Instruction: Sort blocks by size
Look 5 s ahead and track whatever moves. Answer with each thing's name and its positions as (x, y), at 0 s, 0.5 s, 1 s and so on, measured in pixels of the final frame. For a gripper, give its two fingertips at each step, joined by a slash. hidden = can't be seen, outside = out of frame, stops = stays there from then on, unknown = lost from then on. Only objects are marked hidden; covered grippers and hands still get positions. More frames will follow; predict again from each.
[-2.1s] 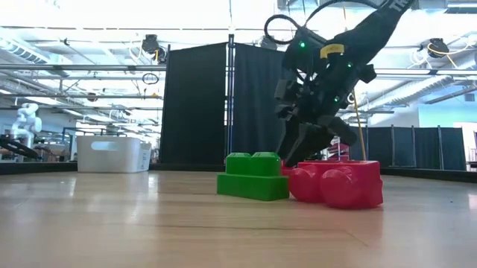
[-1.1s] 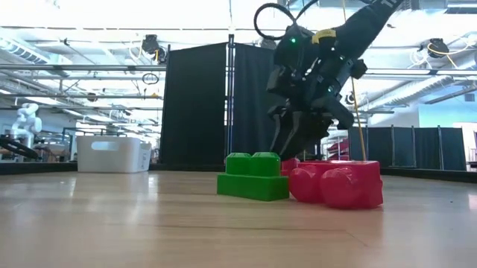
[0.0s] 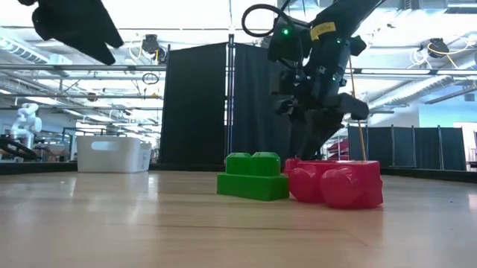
red toy block: (295, 168) (282, 168) (279, 168) (279, 168) (275, 160) (249, 112) (231, 74) (237, 66) (243, 58) (199, 9) (190, 0)
robot's left gripper: (113, 62)/(117, 46) (114, 77)/(119, 66) (124, 83)/(131, 75) (128, 87)/(135, 80) (138, 86)/(144, 80) (168, 69)/(174, 67) (183, 58)/(190, 66) (237, 28)/(236, 35) (232, 39)/(238, 40) (184, 8)/outside (167, 9)/(177, 1)
robot's right gripper: (303, 161)/(292, 158) (289, 161)/(278, 156) (295, 155)/(278, 148) (291, 181)/(274, 175) (287, 176)/(275, 171) (254, 108)/(243, 108) (240, 63)/(226, 64) (259, 55)/(240, 58) (251, 54)/(233, 56) outside outside

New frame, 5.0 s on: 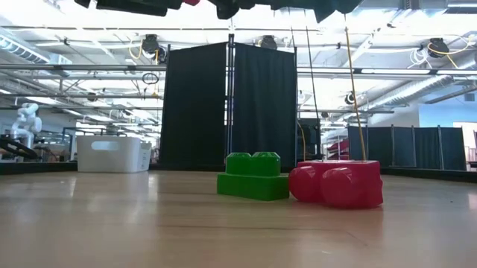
red toy block: (190, 0) (186, 2) (186, 2) hidden (6, 0) hidden hidden hidden hidden hidden hidden
robot's left gripper: (167, 9)/(177, 1) (177, 10)/(189, 4) (188, 10)/(196, 6) outside outside outside outside outside outside outside outside
robot's right gripper: outside outside outside outside (216, 5)/(205, 23) (234, 92)/(229, 95) (234, 91)/(234, 96) (255, 114)/(259, 118) (250, 156)/(257, 156) (253, 128)/(258, 132) (253, 147)/(257, 148)

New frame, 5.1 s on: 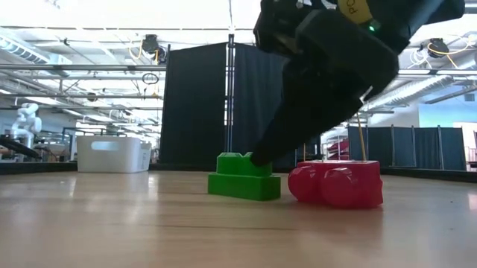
green toy block: (244, 177) (244, 177) (233, 155) (212, 117) (186, 77) (188, 79) (185, 86) (75, 71) hidden hidden hidden
robot's left gripper: outside (50, 39)/(23, 24) (128, 61)/(109, 63) (179, 77)/(156, 71) (180, 107)/(154, 103) (194, 94)/(163, 89) (182, 98)/(169, 96) (110, 83)/(97, 76) outside outside outside
robot's right gripper: (255, 160)/(259, 158) (255, 165)/(256, 162) (256, 153)/(253, 149) (239, 106)/(233, 102) (214, 69)/(209, 67) (214, 70)/(210, 67) (215, 69)/(209, 68) (250, 101)/(246, 100) (324, 148)/(309, 144) (347, 130)/(331, 129) (369, 137)/(351, 140)

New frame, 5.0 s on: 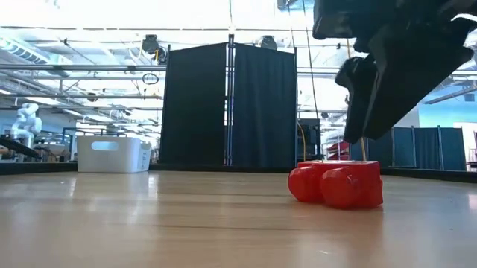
red toy block: hidden hidden hidden (325, 172) (322, 170) (292, 119) (265, 78) (254, 65) (246, 56) (243, 54) (203, 65)
robot's left gripper: outside outside outside (73, 10)/outside (131, 16)/(123, 3) (177, 63)/(174, 69) (208, 60)/(207, 67) (235, 52)/(228, 51) (244, 43)/(239, 40) (245, 47)/(242, 45) (224, 59)/(222, 59)
robot's right gripper: (369, 137)/(351, 140) (353, 173)/(345, 169) (340, 170)/(333, 165) (333, 164)/(331, 163) (327, 156)/(327, 156) (298, 106)/(298, 106) (273, 61)/(273, 61) (263, 53)/(263, 53) (257, 44)/(257, 44) (256, 38)/(256, 38) (269, 38)/(266, 41)

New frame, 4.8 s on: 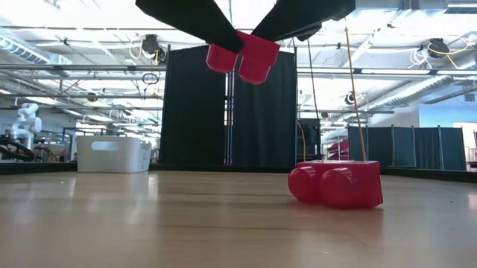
red toy block: (242, 55) (144, 79) hidden hidden hidden hidden hidden hidden hidden hidden hidden
red toy block: (337, 184) (337, 184) (337, 184) (337, 184) (337, 184) (334, 171) (313, 178) (292, 181) (287, 181) (280, 173) (272, 164)
robot's left gripper: (242, 49)/(240, 47) (170, 67)/(166, 65) outside outside outside outside outside (38, 31)/(7, 16) (127, 23)/(108, 1) (149, 92)/(135, 83) (168, 107)/(163, 96)
robot's right gripper: (256, 37)/(255, 38) (294, 60)/(291, 64) (358, 116)/(349, 121) (362, 126)/(354, 130) (342, 126)/(338, 130) (342, 149)/(338, 157) (338, 170)/(335, 174) (334, 171)/(334, 171) (326, 167)/(326, 170) (282, 157)/(288, 163) (283, 172)/(284, 173)

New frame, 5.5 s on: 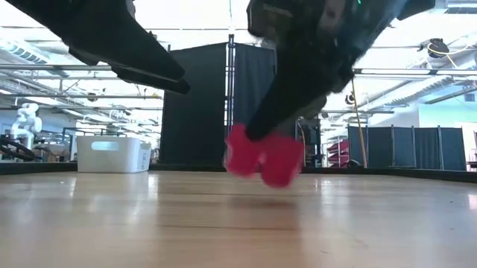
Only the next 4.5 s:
red toy block: (265, 155) (259, 140) (253, 131) (249, 128) (246, 126) (235, 110) (187, 67) (81, 16) hidden hidden
robot's left gripper: (189, 88)/(180, 74) (198, 92)/(192, 76) (226, 109)/(228, 96) (234, 108)/(234, 93) (233, 105)/(232, 99) (231, 95)/(230, 88) (181, 62)/(179, 54) (95, 3)/outside outside outside
robot's right gripper: (250, 138)/(250, 138) (245, 118)/(245, 118) (243, 110)/(243, 110) (237, 103)/(237, 103) (237, 103)/(237, 103) (238, 96)/(237, 96) (279, 41)/(278, 44) (280, 52)/(280, 55) (279, 52)/(280, 56) (283, 56)/(283, 60)

